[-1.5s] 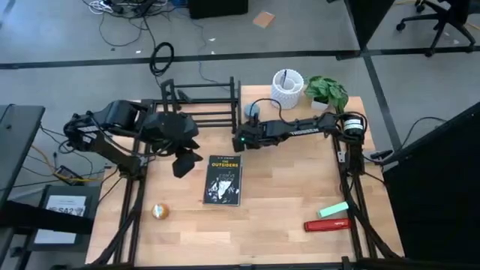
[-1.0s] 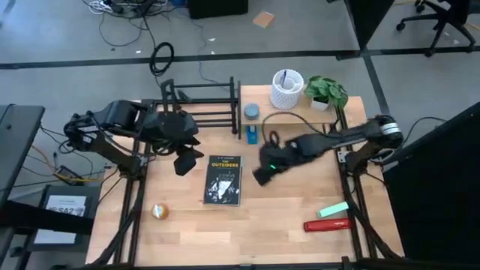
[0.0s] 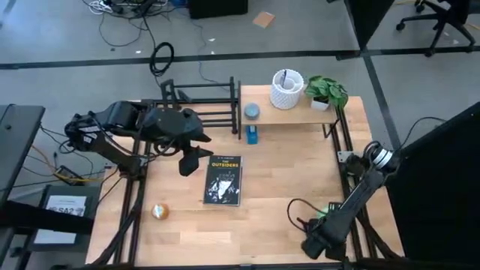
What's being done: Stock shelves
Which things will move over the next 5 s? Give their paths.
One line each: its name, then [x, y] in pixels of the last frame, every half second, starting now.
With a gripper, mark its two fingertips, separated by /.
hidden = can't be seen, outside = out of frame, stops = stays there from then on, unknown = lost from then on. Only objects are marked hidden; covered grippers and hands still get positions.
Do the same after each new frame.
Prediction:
red stapler: hidden hidden [325, 230] [323, 227] [323, 227] [319, 227] [302, 218] [274, 177] [273, 148] [270, 142] [268, 143]
right gripper: [325, 237]/[330, 218] [324, 236]/[328, 220] [323, 235]/[325, 223] [313, 232]/[317, 218] [321, 235]/[324, 220] [318, 233]/[321, 221] [299, 223]/[305, 212] [269, 178]/[280, 173] [267, 149]/[279, 147] [264, 143]/[276, 141] [262, 147]/[275, 146]

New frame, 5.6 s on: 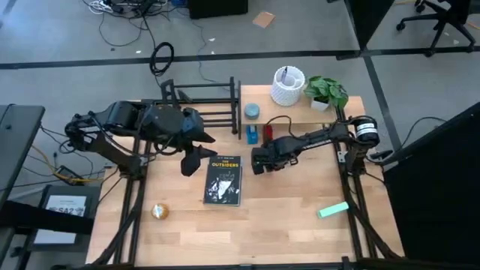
mint green highlighter: [332, 210] [332, 210] [332, 210] [332, 210] [332, 210] [332, 210] [332, 211] [325, 209] [297, 188] [287, 175] [287, 175]
right gripper: [261, 155]/[275, 153] [261, 149]/[274, 146] [260, 142]/[273, 140] [269, 153]/[281, 148] [297, 184]/[301, 170] [324, 214]/[321, 193] [331, 220]/[327, 202] [319, 213]/[321, 203] [291, 189]/[298, 182] [283, 179]/[292, 173] [285, 185]/[294, 179]

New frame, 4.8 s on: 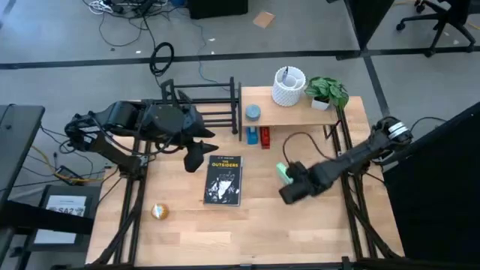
mint green highlighter: [287, 175] [287, 175] [287, 160] hidden hidden hidden [277, 133] stops
left gripper: [219, 148]/[215, 135] [221, 149]/[217, 136] [223, 149]/[218, 137] [223, 149]/[218, 137] [223, 149]/[219, 137] [223, 149]/[219, 137] [222, 149]/[218, 138] [213, 156]/[209, 144] [186, 194]/[192, 182] [171, 212]/[182, 199] [164, 217]/[176, 203]
right gripper: [286, 185]/[295, 179] [285, 184]/[294, 178] [284, 166]/[294, 162] [280, 152]/[290, 149] [276, 143]/[286, 141] [274, 140]/[285, 138] [272, 140]/[285, 138] [272, 141]/[284, 138] [276, 160]/[284, 152] [278, 169]/[284, 160] [279, 173]/[285, 163]

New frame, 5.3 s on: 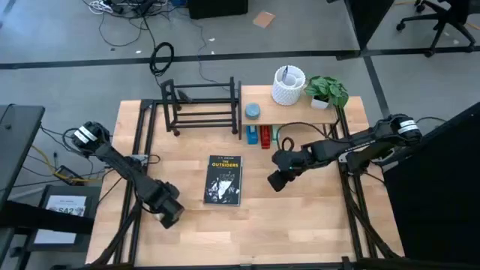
small orange can: [160, 211] [163, 212] [184, 195] [217, 144] [224, 105] [229, 97] [234, 88] [240, 89] [270, 134] [283, 145] [293, 153]
left gripper: [160, 221]/[173, 205] [162, 220]/[173, 207] [185, 203]/[192, 190] [221, 153]/[222, 138] [228, 113]/[224, 97] [233, 102]/[228, 91] [239, 92]/[232, 84] [239, 100]/[231, 82] [215, 79]/[208, 64] [221, 87]/[213, 72] [226, 94]/[217, 78]
right gripper: [280, 175]/[286, 166] [274, 177]/[278, 168] [267, 167]/[270, 158] [267, 135]/[269, 128] [268, 112]/[268, 101] [249, 108]/[252, 87] [229, 103]/[236, 73] [239, 103]/[242, 78] [269, 145]/[272, 124] [280, 154]/[286, 137] [290, 162]/[298, 148]

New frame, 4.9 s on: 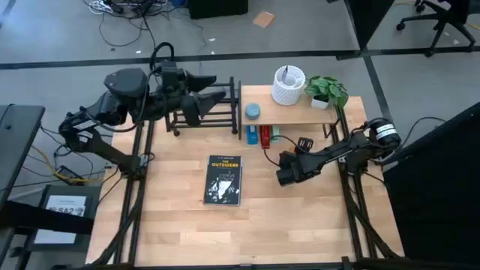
left gripper: [226, 94]/[217, 78] [225, 95]/[216, 80] [225, 96]/[215, 81] [226, 97]/[215, 81] [226, 97]/[216, 82] [226, 99]/[217, 84] [227, 99]/[217, 84] [227, 99]/[217, 85] [227, 99]/[217, 85] [226, 108]/[214, 95] [216, 136]/[205, 125]
right gripper: [289, 162]/[298, 148] [291, 164]/[299, 150] [290, 167]/[300, 155] [292, 175]/[303, 164] [290, 174]/[302, 165] [285, 166]/[298, 157] [288, 160]/[300, 152] [292, 154]/[305, 146] [287, 141]/[301, 133] [288, 142]/[305, 133] [291, 145]/[305, 136]

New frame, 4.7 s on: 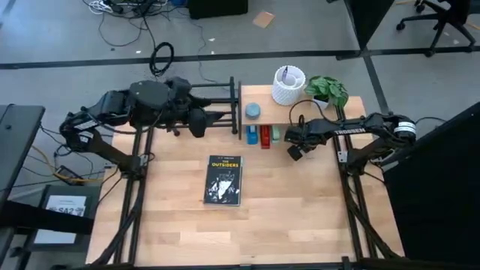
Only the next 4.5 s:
black paperback book: [223, 180] [223, 180] [223, 180] [223, 180] [223, 180] [231, 179] [238, 179] [243, 178] [242, 180] [241, 182]
left gripper: [225, 113]/[211, 102] [210, 151]/[201, 140] [212, 164]/[206, 155] [215, 178]/[210, 169] [217, 191]/[215, 184] [222, 188]/[219, 182] [227, 185]/[224, 180] [230, 184]/[227, 179] [231, 183]/[228, 177] [234, 185]/[231, 179]
right gripper: [289, 143]/[307, 133] [293, 146]/[304, 138] [287, 157]/[297, 149] [282, 167]/[290, 159] [277, 178]/[283, 170] [267, 178]/[272, 171] [257, 178]/[262, 172] [256, 174]/[261, 168] [256, 176]/[262, 169] [257, 182]/[262, 174]

